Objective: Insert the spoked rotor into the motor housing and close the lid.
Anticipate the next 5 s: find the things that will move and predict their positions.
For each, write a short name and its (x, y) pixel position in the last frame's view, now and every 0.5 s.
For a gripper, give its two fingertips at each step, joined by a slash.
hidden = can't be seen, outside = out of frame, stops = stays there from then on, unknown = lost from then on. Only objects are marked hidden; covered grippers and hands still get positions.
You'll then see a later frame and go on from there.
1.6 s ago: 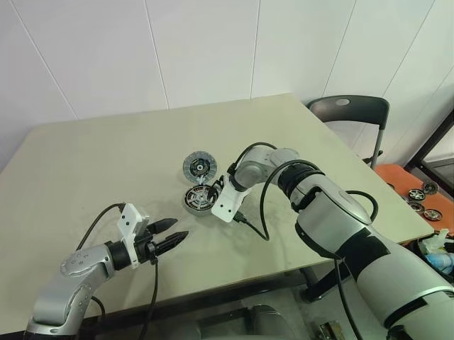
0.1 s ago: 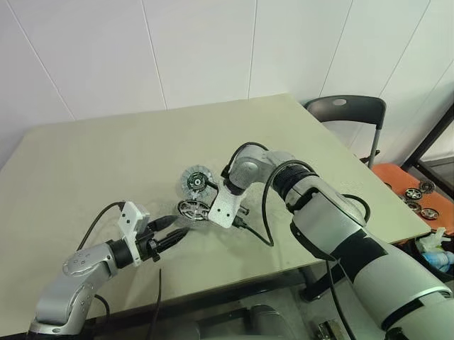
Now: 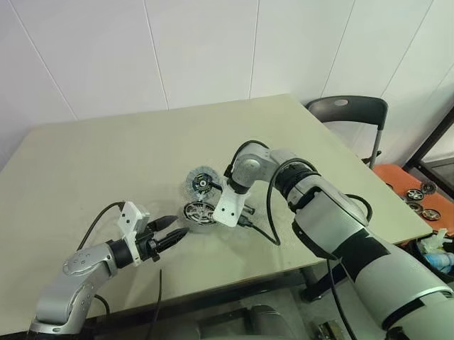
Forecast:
round grey motor housing: (200, 217) (209, 216) (212, 216) (210, 217) (212, 217) (210, 216) (210, 216) (212, 217) stops
spoked rotor: (200, 212) (209, 212) (212, 212) (210, 214) (212, 213) (210, 212) (210, 212) (212, 213) stops
round grey motor lid: (203, 183) (218, 180) (224, 182) (224, 187) (230, 187) (231, 187) (226, 188) (223, 191) stops
left gripper: (179, 217)/(189, 228) (181, 214)/(192, 225) (183, 214)/(194, 225) (185, 216)/(196, 227) (185, 216)/(196, 227) (185, 215)/(196, 226) (186, 215)/(196, 226) (186, 215)/(197, 226) (187, 213)/(198, 224) (185, 208)/(195, 220) (179, 208)/(188, 220)
right gripper: (213, 211)/(218, 215) (218, 214)/(224, 218) (218, 220)/(224, 224) (214, 225)/(218, 229) (222, 214)/(228, 222) (227, 206)/(238, 219) (219, 205)/(233, 220) (214, 203)/(230, 221) (209, 190)/(223, 205) (225, 163)/(232, 169) (246, 163)/(246, 165)

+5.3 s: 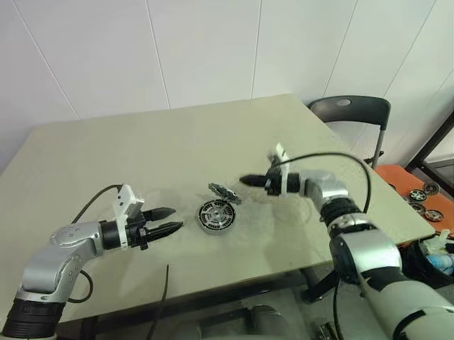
round grey motor lid: (225, 193) (214, 199) (215, 196) (216, 196) (216, 197) (216, 199) (214, 210) stops
left gripper: (176, 210)/(184, 224) (182, 210)/(190, 224) (182, 212)/(189, 225) (182, 211)/(191, 224) (183, 210)/(191, 223) (185, 209)/(194, 222) (185, 212)/(194, 225) stops
right gripper: (240, 178)/(240, 181) (225, 198)/(226, 200) (230, 198)/(231, 200) (239, 184)/(240, 186) (230, 184)/(231, 186) (207, 189)/(207, 191) (204, 203)/(205, 205) (207, 202)/(208, 204) (204, 172)/(205, 180) (209, 194)/(212, 225) (210, 197)/(208, 225)

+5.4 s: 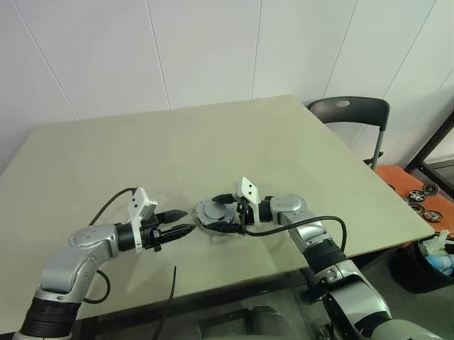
left gripper: (188, 213)/(196, 226) (189, 215)/(197, 228) (164, 221)/(172, 234) (163, 230)/(171, 245) (168, 235)/(175, 250) (169, 235)/(176, 251) (169, 237)/(176, 252) (169, 238)/(177, 253) (170, 237)/(177, 252) stops

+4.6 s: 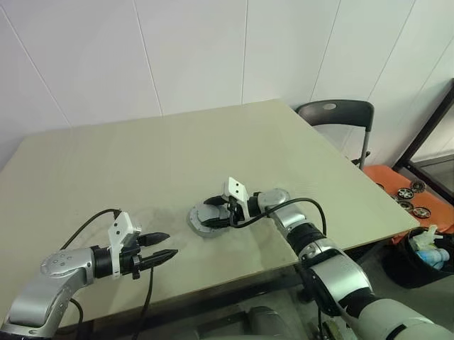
round grey motor housing: (206, 221) (209, 220) (211, 221) (216, 222) (215, 223) (214, 225) (211, 225) (208, 226) (206, 229) (207, 229) (210, 230)
round grey motor lid: (207, 217) (210, 217) (212, 218) (218, 218) (216, 220) (214, 220) (212, 222) (209, 222) (206, 224) stops
left gripper: (170, 236)/(178, 251) (170, 234)/(178, 249) (171, 233)/(180, 247) (174, 227)/(183, 242) (176, 230)/(185, 244) (177, 228)/(186, 242) (177, 230)/(186, 244) stops
right gripper: (203, 203)/(201, 223) (204, 203)/(204, 224) (205, 204)/(207, 226) (211, 206)/(214, 227) (210, 206)/(212, 227) (209, 207)/(211, 226) (206, 208)/(207, 229) (203, 209)/(204, 229) (201, 210)/(201, 229) stops

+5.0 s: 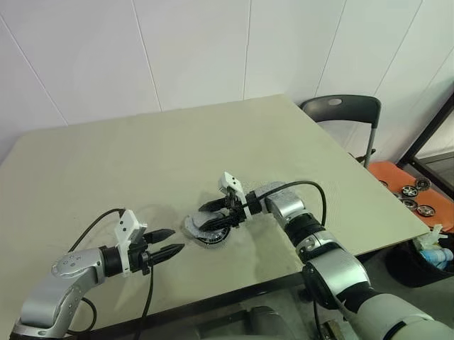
round grey motor lid: (204, 223) (211, 227) (216, 227) (217, 228) (219, 228) (219, 228) (217, 229) (215, 230) (214, 231) (213, 232) (209, 231)
right gripper: (199, 210)/(199, 229) (204, 212)/(206, 232) (208, 213)/(211, 234) (209, 214)/(213, 236) (211, 215)/(217, 237) (211, 215)/(217, 237) (209, 215)/(214, 238) (207, 216)/(212, 238) (207, 217)/(210, 239) (206, 218)/(209, 240) (202, 218)/(205, 240)

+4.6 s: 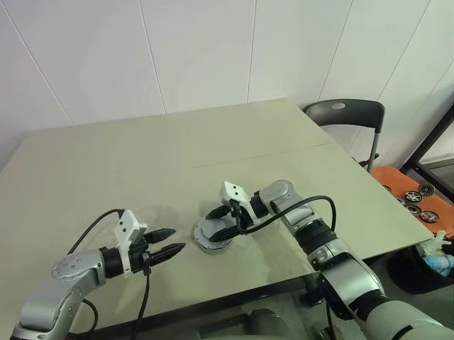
round grey motor housing: (213, 236) (209, 235) (205, 235) (204, 234) (204, 233) (204, 233) (204, 233) (206, 233) (208, 233) stops
round grey motor lid: (213, 232) (208, 231) (204, 231) (204, 231) (204, 229) (204, 229) (204, 229) (206, 229) (208, 229) stops
left gripper: (176, 230)/(186, 244) (175, 231)/(186, 245) (175, 233)/(185, 246) (174, 229)/(184, 242) (179, 221)/(188, 231) (200, 215)/(205, 219) (206, 219)/(209, 221) (208, 220)/(210, 222) (209, 221)/(211, 224) (207, 224)/(209, 226) (204, 231)/(206, 233)
right gripper: (206, 218)/(209, 240) (202, 218)/(204, 240) (197, 217)/(199, 240) (196, 217)/(199, 240) (196, 215)/(200, 238) (196, 215)/(198, 239) (195, 216)/(198, 239) (197, 216)/(200, 238) (200, 215)/(202, 237) (200, 215)/(202, 238) (202, 213)/(204, 240)

